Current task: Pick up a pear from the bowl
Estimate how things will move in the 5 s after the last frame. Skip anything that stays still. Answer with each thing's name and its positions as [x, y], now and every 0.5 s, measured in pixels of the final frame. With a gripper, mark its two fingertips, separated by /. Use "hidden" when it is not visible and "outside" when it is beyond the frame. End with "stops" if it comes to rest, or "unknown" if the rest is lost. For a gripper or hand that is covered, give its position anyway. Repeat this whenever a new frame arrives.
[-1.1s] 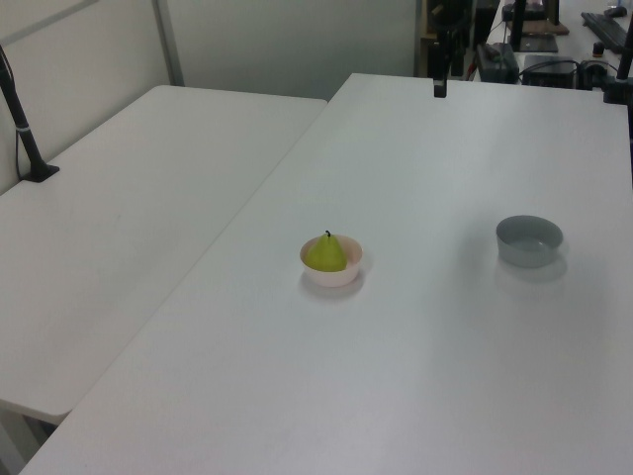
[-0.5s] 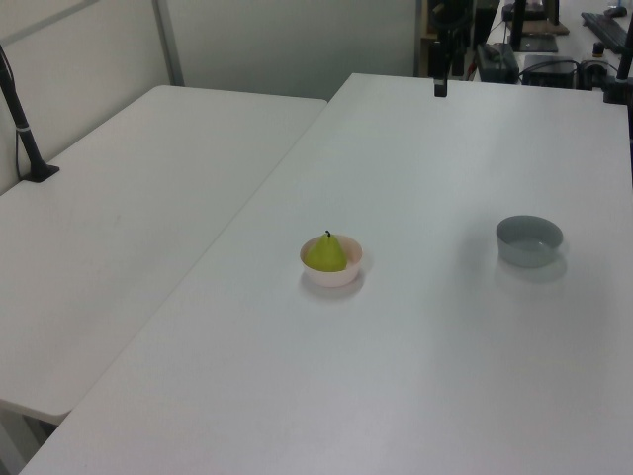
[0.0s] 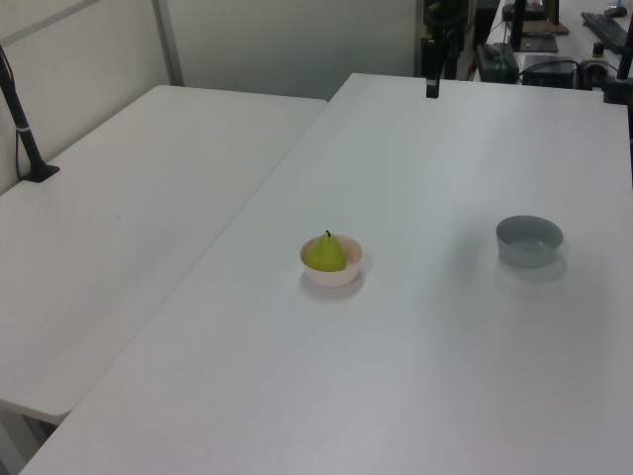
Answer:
green pear: [325, 254] [325, 254] [325, 254] [325, 254] [325, 254] [324, 255] [317, 258] [315, 258] [315, 258] [315, 258] [311, 249]
pink bowl: [331, 260] [331, 260] [331, 260] [331, 260] [331, 260] [329, 261] [323, 264] stops
gripper: [449, 81]/[433, 98] [412, 99]/[394, 113] [369, 130]/[347, 145] [342, 189]/[320, 209] [345, 219]/[325, 243] [343, 234]/[325, 260] [341, 246]/[325, 274] [335, 238]/[317, 265] [331, 238]/[313, 265] [326, 250]/[309, 274] [323, 255]/[309, 275]

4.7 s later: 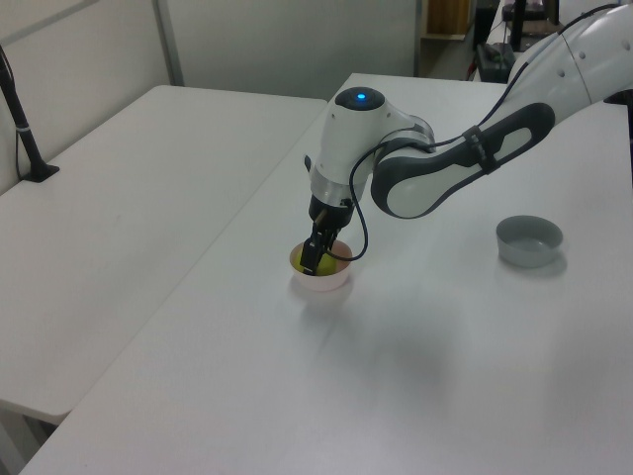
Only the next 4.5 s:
green pear: [315, 258] [308, 243] [310, 218] [355, 163] [415, 140] [440, 163] [446, 191] [449, 202] [455, 206] [457, 207]
gripper: [324, 254]/[309, 276] [322, 256]/[308, 276] [315, 212]/[299, 230] [366, 155]/[352, 173] [421, 133]/[413, 151] [449, 150]/[442, 167] [450, 189]/[445, 208] [454, 195]/[448, 214] [450, 185]/[442, 210] [445, 146]/[435, 170]

